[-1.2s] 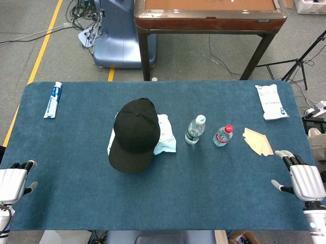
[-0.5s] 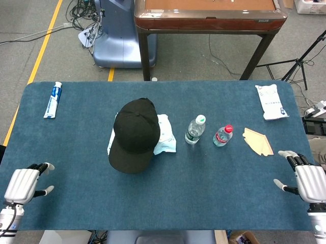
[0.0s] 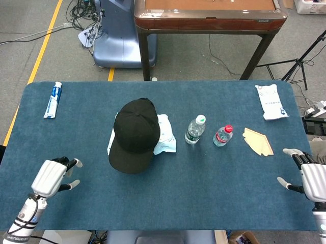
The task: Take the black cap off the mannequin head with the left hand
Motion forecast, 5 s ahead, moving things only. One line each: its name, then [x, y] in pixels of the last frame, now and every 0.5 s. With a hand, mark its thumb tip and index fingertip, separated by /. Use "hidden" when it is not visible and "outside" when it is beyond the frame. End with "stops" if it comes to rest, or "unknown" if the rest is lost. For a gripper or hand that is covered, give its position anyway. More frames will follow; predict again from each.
black baseball cap: [134, 135] [134, 135] [134, 135] [136, 136] [135, 136] [135, 136] [135, 135] [136, 134] [138, 133] [138, 132] [137, 128]
left robot hand: [79, 181]/[81, 165] [98, 175]/[100, 163] [108, 173]/[111, 162] [118, 174]/[119, 164] [125, 173]/[126, 163] [128, 172]/[131, 162] [128, 171]/[130, 159] [129, 169]/[131, 159] [129, 166]/[131, 159] [131, 164]/[132, 158] [130, 158]/[132, 151]

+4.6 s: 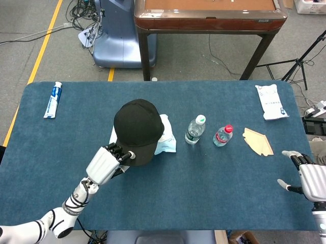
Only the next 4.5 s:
black baseball cap: [138, 132] [137, 128] [136, 121] [136, 120] [135, 117] [130, 107] [104, 97] [69, 108] [59, 128] [63, 148]
left robot hand: [131, 164]/[132, 158] [130, 157]/[131, 150] [129, 147]/[130, 141] [128, 143]/[128, 137] [128, 137]/[128, 131] [121, 125]/[122, 118] [101, 109]/[100, 103] [75, 121]/[77, 118] [66, 145]/[69, 142] [66, 167]/[69, 163]

